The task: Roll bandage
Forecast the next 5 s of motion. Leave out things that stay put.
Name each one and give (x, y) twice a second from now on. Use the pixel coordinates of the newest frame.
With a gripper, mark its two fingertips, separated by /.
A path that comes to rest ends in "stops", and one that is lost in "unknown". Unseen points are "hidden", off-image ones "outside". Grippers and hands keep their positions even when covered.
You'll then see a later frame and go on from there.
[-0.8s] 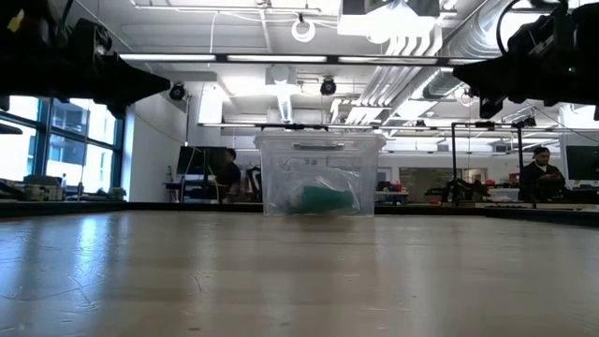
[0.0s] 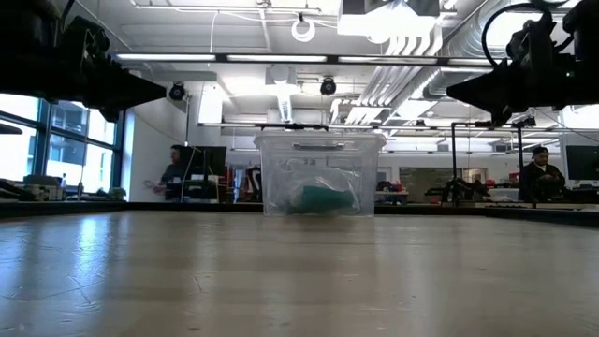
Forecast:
robot's left gripper: (167, 92)/(167, 92) (155, 107)/(155, 107) (151, 106)/(151, 106) (151, 107)/(151, 106) (151, 107)/(151, 107) (146, 23)/(146, 22) outside (146, 54)/(146, 54) (138, 67)/(137, 66) stops
robot's right gripper: (441, 102)/(441, 102) (449, 96)/(449, 96) (451, 98)/(451, 98) (460, 93)/(460, 93) (465, 91)/(465, 91) stops

